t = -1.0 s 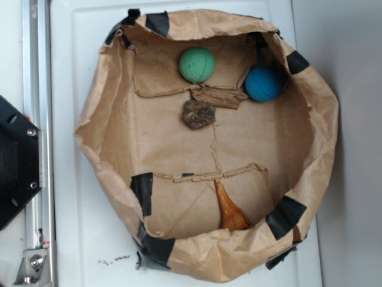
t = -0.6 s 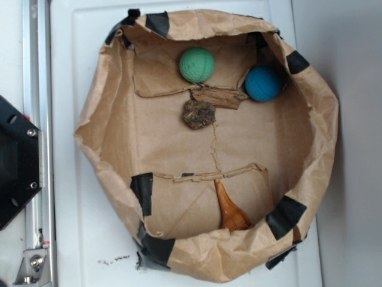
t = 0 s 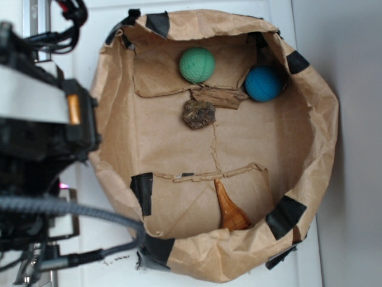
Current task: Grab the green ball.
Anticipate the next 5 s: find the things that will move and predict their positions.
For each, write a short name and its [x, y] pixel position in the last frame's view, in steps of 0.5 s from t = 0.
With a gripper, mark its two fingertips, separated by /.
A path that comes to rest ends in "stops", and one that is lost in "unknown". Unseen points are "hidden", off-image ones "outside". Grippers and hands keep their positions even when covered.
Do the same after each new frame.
robot's right gripper: [53, 111]/[65, 202] [56, 112]/[69, 202] [145, 138]/[189, 206] [187, 100]/[242, 142] [187, 76]/[239, 104] [203, 67]/[255, 91] [203, 67]/[255, 91] [205, 89]/[260, 100] [177, 82]/[231, 94] [172, 76]/[224, 88] [166, 75]/[218, 85]

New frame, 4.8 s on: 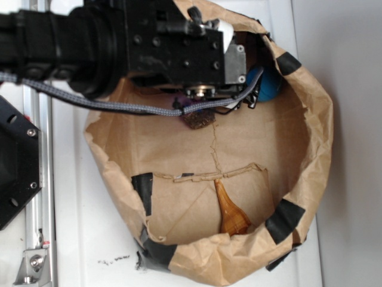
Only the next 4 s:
blue ball: [263, 83] [264, 83] [266, 84] [261, 84] [266, 103] [231, 129] [249, 130] [246, 129] [243, 127]
dark brown rock: [199, 114] [199, 114] [199, 114] [198, 114] [195, 117] [193, 119] stops
piece of brown wood: [218, 97] [218, 97] [218, 97] [217, 98] [213, 103] [215, 105] [215, 105] hidden hidden
robot's right gripper: [167, 77]/[219, 89] [168, 66]/[219, 73] [175, 63]/[225, 70] [181, 64]/[220, 69] [168, 70]/[197, 74] [162, 72]/[189, 76] [190, 68]/[214, 79] [172, 109]/[190, 136] [192, 88]/[196, 122]

